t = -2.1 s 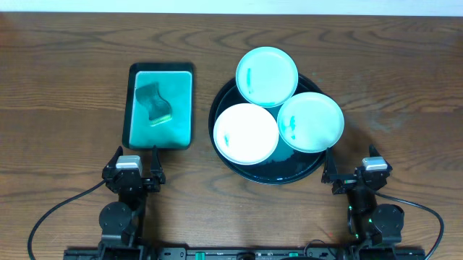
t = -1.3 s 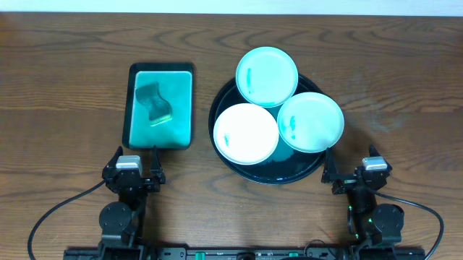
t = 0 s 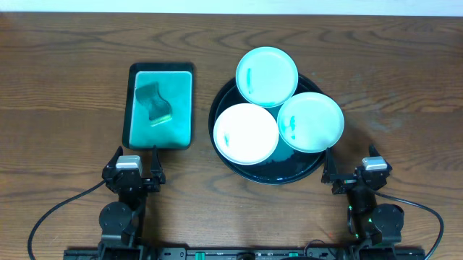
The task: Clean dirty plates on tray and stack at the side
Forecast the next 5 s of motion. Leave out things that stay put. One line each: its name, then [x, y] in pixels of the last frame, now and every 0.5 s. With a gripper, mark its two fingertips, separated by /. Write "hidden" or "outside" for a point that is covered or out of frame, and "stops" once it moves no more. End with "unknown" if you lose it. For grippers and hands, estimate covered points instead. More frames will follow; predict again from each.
green and yellow sponge: [154, 103] [154, 103] [154, 103] [154, 103] [154, 103] [154, 103] [154, 103] [154, 103] [153, 101] [148, 88] [150, 93]
robot's left gripper: [123, 143]/[155, 144] [123, 143]/[155, 144] [118, 138]/[152, 139] [110, 115]/[149, 120] [155, 69]/[185, 77] [130, 76]/[164, 65] [139, 96]/[167, 81] [146, 99]/[167, 88] [155, 93]/[157, 92] [144, 65]/[146, 64] [156, 92]/[158, 91]

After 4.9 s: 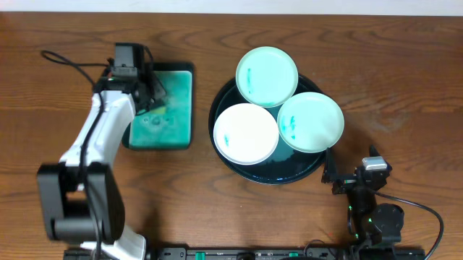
green and yellow sponge: [150, 95] [149, 90] [149, 91] [149, 91] [147, 92] [151, 105] [183, 110] [219, 116] [250, 130] stops
robot's left gripper: [152, 84]/[154, 83] [152, 74]/[155, 73] [159, 97]/[161, 96] [146, 68]/[148, 67] [152, 89]/[154, 88] [154, 93]/[156, 92] [165, 77]/[167, 76] [240, 111]/[242, 111] [254, 121]/[266, 121] [228, 98]/[244, 95] [218, 97]/[236, 94]
robot's right gripper: [329, 149]/[368, 146] [329, 149]/[368, 146] [329, 149]/[368, 146] [329, 149]/[368, 146] [329, 149]/[368, 146] [329, 149]/[368, 146] [329, 149]/[368, 146] [328, 150]/[368, 146] [328, 146]/[370, 135] [321, 103]/[361, 92] [273, 114]/[286, 113]

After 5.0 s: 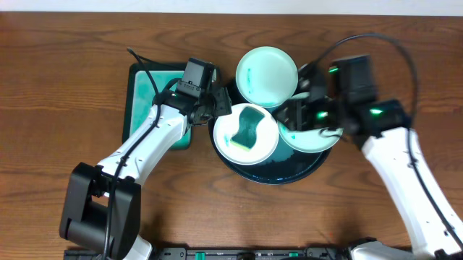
mint plate with spots: [310, 122] [310, 122] [314, 120] [320, 113] stops
robot's left gripper: [218, 97]/[236, 94] [218, 97]/[237, 94] [218, 97]/[237, 94] [218, 97]/[237, 94] [226, 103]/[243, 102] [239, 115]/[256, 117] [239, 116]/[256, 119] [241, 117]/[258, 122] [250, 125]/[267, 133] [248, 122]/[266, 131] [253, 124]/[263, 129]
robot's right gripper: [273, 114]/[286, 113] [267, 148]/[283, 149] [264, 147]/[281, 148] [270, 135]/[288, 135] [275, 133]/[280, 133] [274, 131]/[280, 131] [276, 130]/[278, 130] stops

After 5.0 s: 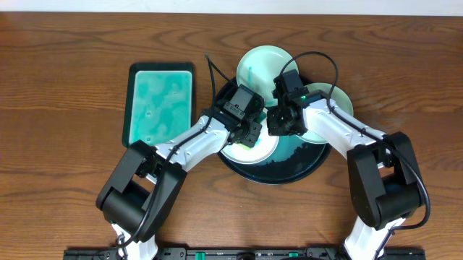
green and yellow sponge: [250, 128] [246, 126] [227, 117] [239, 136] [229, 127] [182, 100] [153, 99] [142, 100] [146, 101] [165, 99] [194, 102]
white plate: [247, 134] [246, 133] [245, 132] [246, 132] [245, 131] [250, 121] [263, 108] [266, 98] [262, 108] [256, 122] [250, 130]
robot's left gripper: [253, 124]/[263, 129] [247, 123]/[249, 123] [229, 111]/[231, 111] [245, 133]/[247, 133] [225, 122]/[227, 122] [188, 90]/[190, 89] [148, 92]/[150, 91] [134, 94]/[136, 93] [139, 95]/[141, 94] [166, 91]/[168, 90] [199, 96]/[200, 95]
robot's right gripper: [276, 128]/[276, 128] [276, 129]/[276, 129] [275, 129]/[275, 129] [276, 129]/[276, 129] [275, 129]/[275, 129] [279, 112]/[279, 112] [278, 90]/[278, 90] [267, 78]/[267, 78] [272, 95]/[272, 95] [283, 108]/[283, 108] [278, 122]/[278, 122]

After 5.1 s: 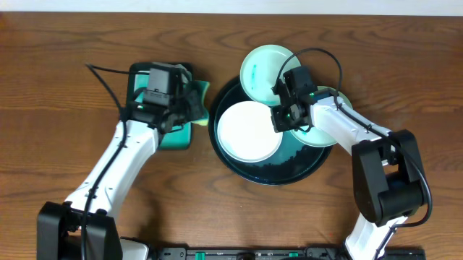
green and yellow sponge: [198, 103] [224, 114] [233, 119] [227, 113] [217, 88] [156, 92] [147, 95] stops
white plate: [250, 131] [250, 128] [249, 125] [248, 123] [248, 123] [256, 107] [258, 91] [260, 85] [262, 87] [260, 91] [261, 92]
mint plate with one streak: [271, 75] [274, 73] [278, 72] [282, 72] stops
robot's left gripper: [202, 97]/[204, 96] [235, 107]/[237, 107] [244, 117]/[246, 116] [225, 106]/[227, 106] [223, 81]/[225, 81] [152, 81]/[154, 80] [142, 84]/[144, 83] stops
robot's right gripper: [278, 122]/[278, 122] [279, 118]/[279, 118] [279, 118]/[279, 118] [277, 118]/[277, 118] [277, 117]/[277, 117] [279, 89]/[279, 89] [266, 71]/[266, 71] [260, 65]/[260, 65] [262, 74]/[262, 74] [256, 74]/[256, 74] [256, 75]/[256, 75]

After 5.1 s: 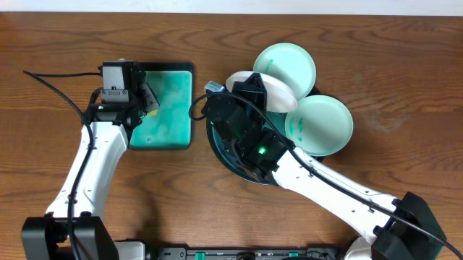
white plate: [262, 92] [281, 81] [315, 71] [374, 81] [385, 92] [382, 94] stops
mint plate with one streak: [284, 73] [284, 73] [284, 73] [284, 73] [284, 73] [284, 73] [284, 73] [284, 73] [286, 73] [283, 76] [274, 79]
mint plate with spots: [319, 125] [319, 125] [319, 125] [319, 125] [319, 125] [319, 125] [319, 125] [319, 125] [319, 125] [318, 130] [315, 137]
robot's right gripper: [257, 75]/[257, 75] [291, 70]/[291, 70] [350, 66]/[350, 66] [420, 94]/[420, 94] [413, 107]/[413, 107] [405, 96]/[413, 102] [348, 57]/[365, 55] [312, 71]/[331, 68] [307, 70]/[325, 66] [310, 66]/[310, 66] [298, 66]/[298, 66]

